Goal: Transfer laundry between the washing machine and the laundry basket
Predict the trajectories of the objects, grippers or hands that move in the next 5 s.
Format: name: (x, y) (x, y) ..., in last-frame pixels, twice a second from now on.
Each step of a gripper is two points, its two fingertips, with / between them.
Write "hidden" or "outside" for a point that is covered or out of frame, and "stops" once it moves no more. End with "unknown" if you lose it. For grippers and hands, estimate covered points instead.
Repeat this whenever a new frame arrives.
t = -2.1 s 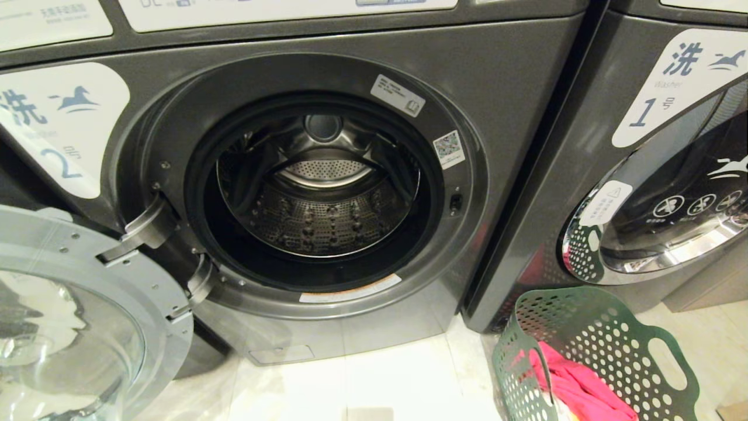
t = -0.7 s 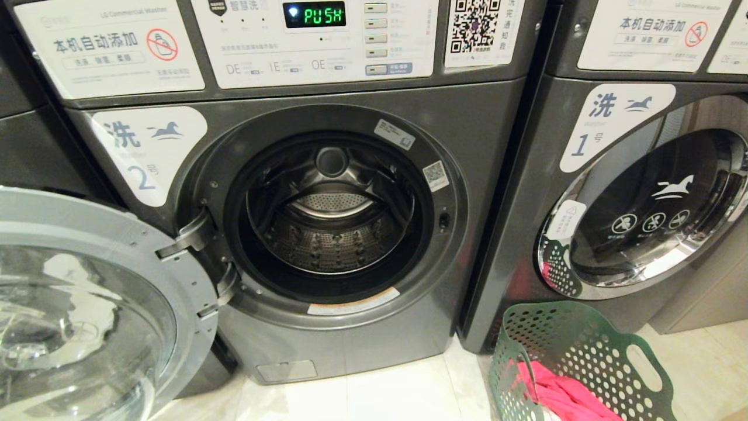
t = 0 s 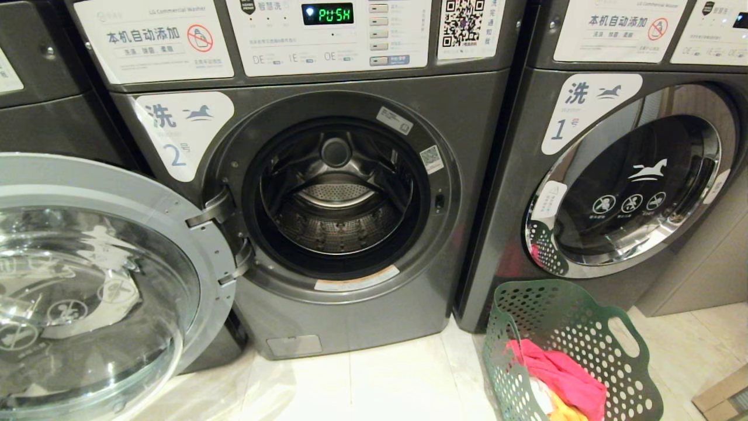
round glass washing machine door: (82, 287) (82, 287) (75, 288) (67, 290) (53, 292) (37, 292) (22, 292) stops

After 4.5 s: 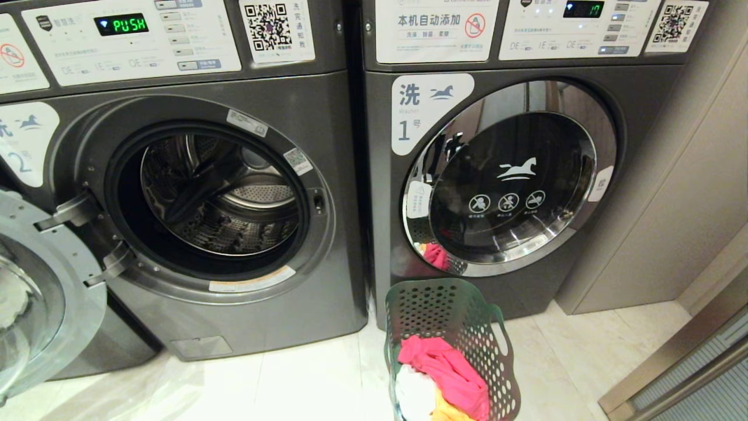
round glass washing machine door: (16, 294) (16, 294) (16, 294) (16, 294) (16, 294) (16, 294) (25, 274) (33, 254) (33, 254) (35, 252) (65, 230)

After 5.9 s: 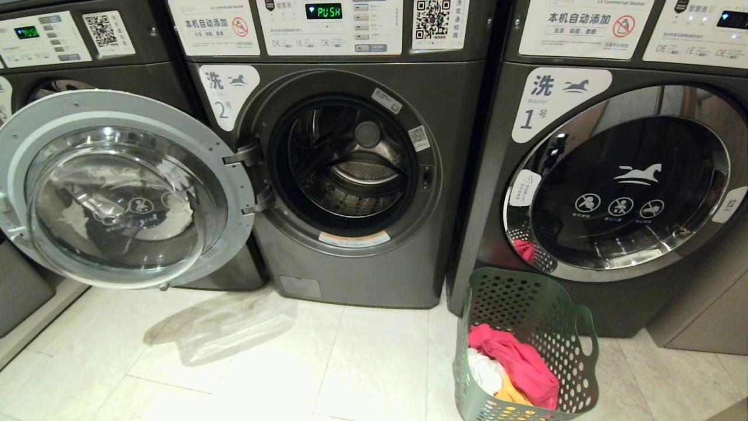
round glass washing machine door: (122, 189) (122, 189) (122, 189) (122, 188) (122, 188) (122, 188) (122, 188) (122, 188) (122, 188) (108, 201) (98, 212)

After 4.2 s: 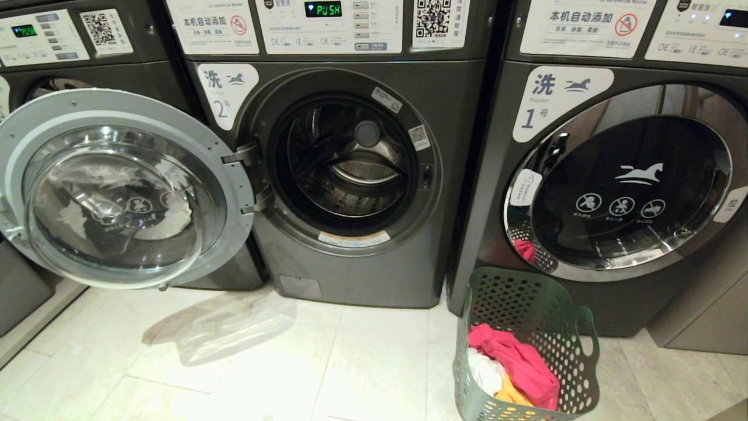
round glass washing machine door: (122, 188) (100, 210) (98, 213) (110, 215) (134, 214) (151, 214) (156, 215) (159, 215) (160, 215) (162, 231) (164, 254)
robot's left gripper: outside outside outside outside outside outside outside (42, 101)/(44, 101) (81, 114)/(83, 113) (100, 126)/(101, 126) (113, 112)/(114, 111)

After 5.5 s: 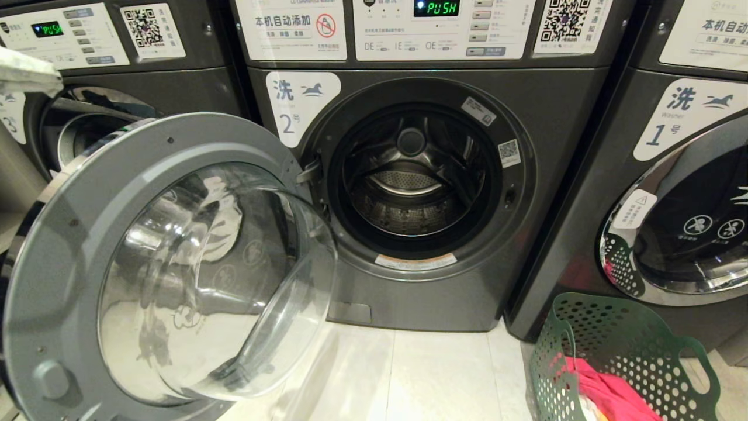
round glass washing machine door: (167, 277) (187, 278) (206, 278) (290, 267) (385, 254) (419, 213) (423, 204) (422, 201) (421, 193) (421, 185) (421, 180)
robot's left gripper: (71, 83)/(73, 81) (87, 163)/(89, 161) (119, 189)/(121, 187) (203, 196)/(205, 194) (390, 144)/(392, 142) (363, 83)/(366, 81) (202, 88)/(205, 86) outside outside outside outside
robot's right gripper: outside outside outside outside outside outside (732, 317)/(734, 316) (515, 264)/(517, 263) (492, 265)/(493, 264) (519, 203)/(520, 202) (518, 213)/(519, 213)

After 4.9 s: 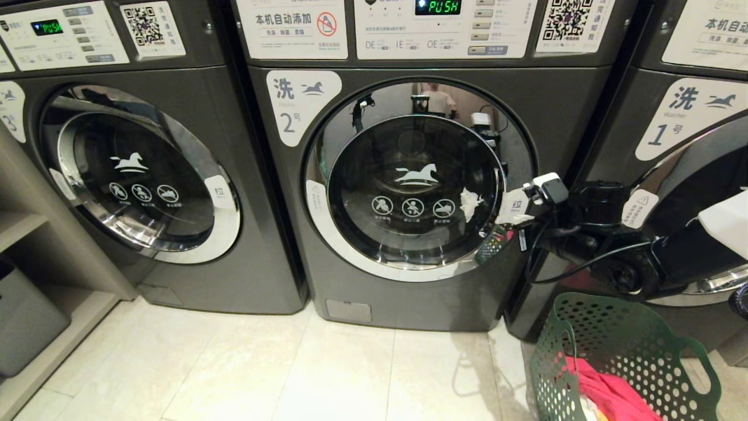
robot's right gripper: (517, 215)/(519, 215) (522, 195)/(524, 194) (520, 190)/(522, 190) (516, 191)/(518, 191) (520, 193)/(521, 192) (592, 255)/(594, 255) outside outside outside outside outside

